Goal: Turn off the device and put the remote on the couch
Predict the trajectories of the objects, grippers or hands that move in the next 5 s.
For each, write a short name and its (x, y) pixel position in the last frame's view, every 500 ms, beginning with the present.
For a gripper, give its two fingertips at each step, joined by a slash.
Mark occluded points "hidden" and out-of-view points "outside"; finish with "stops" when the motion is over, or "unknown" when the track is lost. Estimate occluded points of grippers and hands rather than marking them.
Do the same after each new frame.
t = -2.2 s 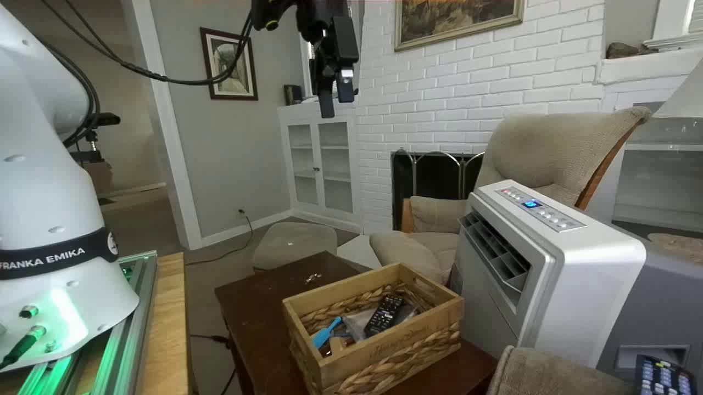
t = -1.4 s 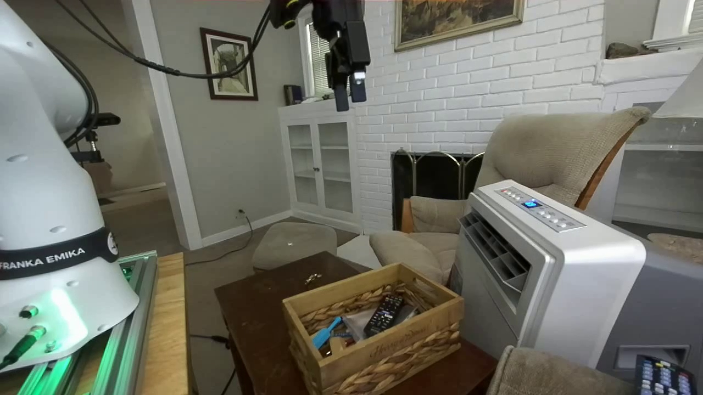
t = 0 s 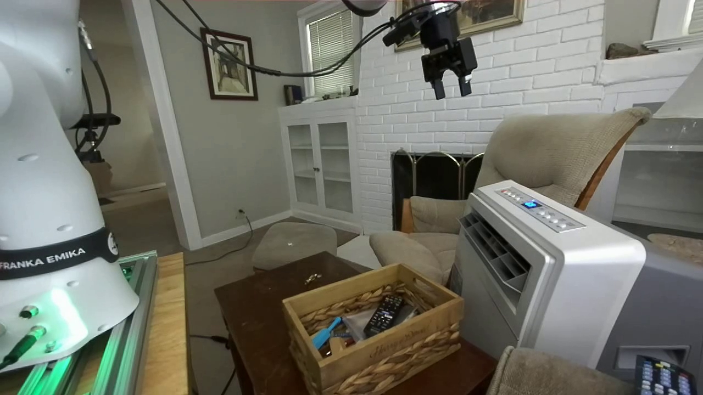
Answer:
gripper: (467, 94)/(443, 98) (467, 108)/(444, 112) (475, 123)/(452, 126) (485, 141)/(468, 143) (488, 157)/(484, 157) (486, 158)/(486, 158) (488, 164)/(488, 164) (492, 174)/(492, 174) (498, 181)/(498, 181) (501, 184)/(501, 184) (503, 185)/(503, 185)

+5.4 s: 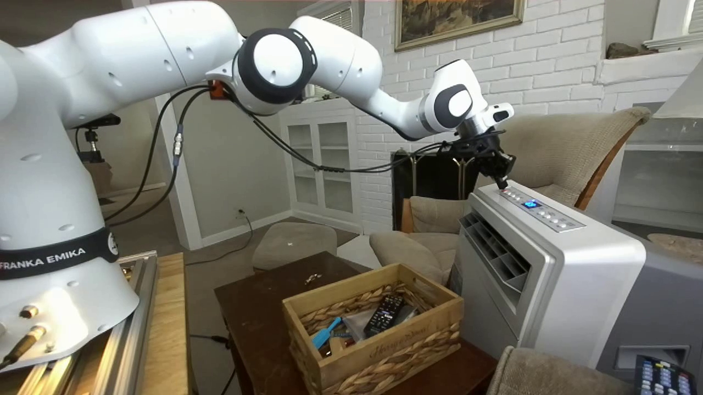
gripper: (504, 187)/(504, 187) (506, 188)/(505, 188) (506, 188)/(505, 188) (506, 188)/(506, 188) (505, 188)/(505, 188) (512, 160)/(512, 159) (504, 168)/(504, 168) (479, 194)/(478, 194) (456, 215)/(438, 213) (434, 230)/(401, 224) (403, 257)/(371, 248)

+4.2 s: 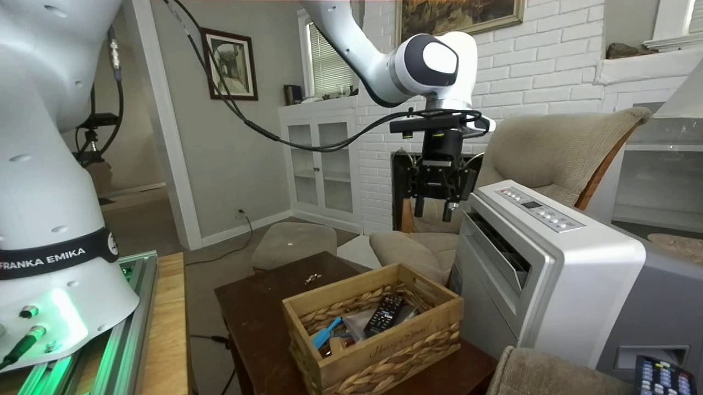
gripper: (447, 221)/(421, 217) (420, 241)/(386, 233) (396, 265)/(365, 254) (398, 274)/(368, 264) (406, 288)/(375, 278) (404, 295)/(374, 285) (407, 299)/(376, 289) (406, 304)/(373, 291) (410, 316)/(376, 299) (405, 319)/(373, 300) (400, 318)/(371, 296)

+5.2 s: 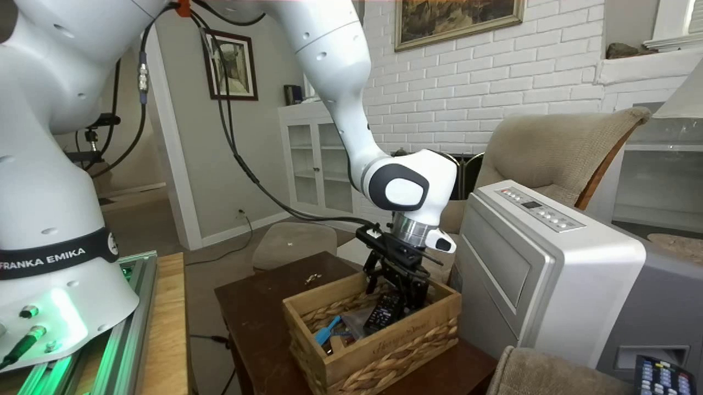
gripper: (399, 319)/(371, 296) (399, 320)/(371, 296) (394, 320)/(379, 307) (400, 321)/(376, 302) (402, 322)/(382, 307) (402, 319)/(384, 305) (414, 290)/(395, 279) (417, 277)/(388, 263) (408, 293)/(377, 277) (403, 310)/(374, 292) (407, 312)/(377, 294)

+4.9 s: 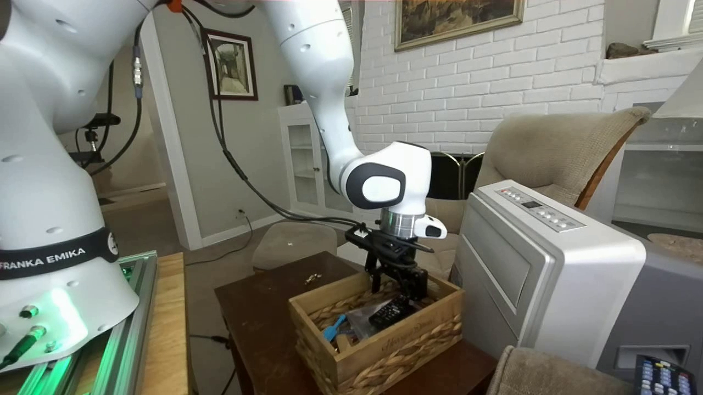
gripper: (406, 312)/(377, 294) (403, 314)/(375, 294) (409, 320)/(381, 298) (408, 323)/(382, 299) (408, 320)/(383, 295) (408, 319)/(384, 294) (407, 318)/(384, 294) (401, 315)/(386, 299) (403, 316)/(383, 296) (399, 314)/(389, 303) (401, 315)/(388, 302)

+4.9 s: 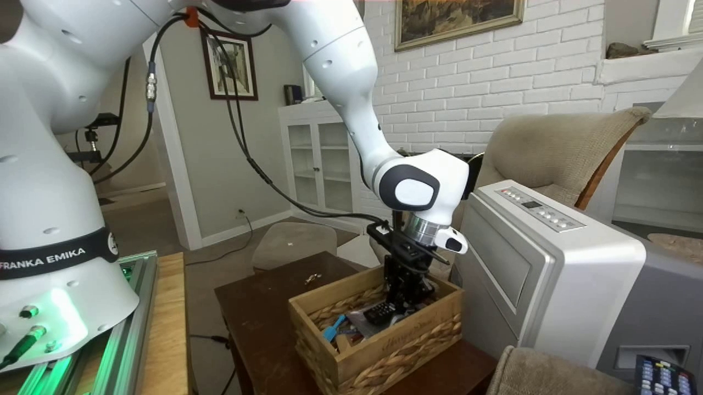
black remote control: (387, 309) (387, 309) (386, 309) (386, 309) (386, 309) (386, 309) (387, 303) (390, 292) (389, 285) (388, 279) (387, 272)
clear plastic bag: (380, 319) (380, 319) (380, 319) (379, 319) (379, 319) (379, 319) (382, 317) (386, 314) (387, 311) (386, 307) (385, 302)
gripper: (400, 313)/(390, 303) (400, 315)/(388, 302) (402, 318)/(382, 297) (397, 316)/(384, 303) (397, 316)/(384, 303) (398, 315)/(385, 302) (401, 309)/(388, 296) (404, 296)/(391, 284) (404, 288)/(391, 276) (404, 283)/(391, 271) (404, 275)/(389, 263)

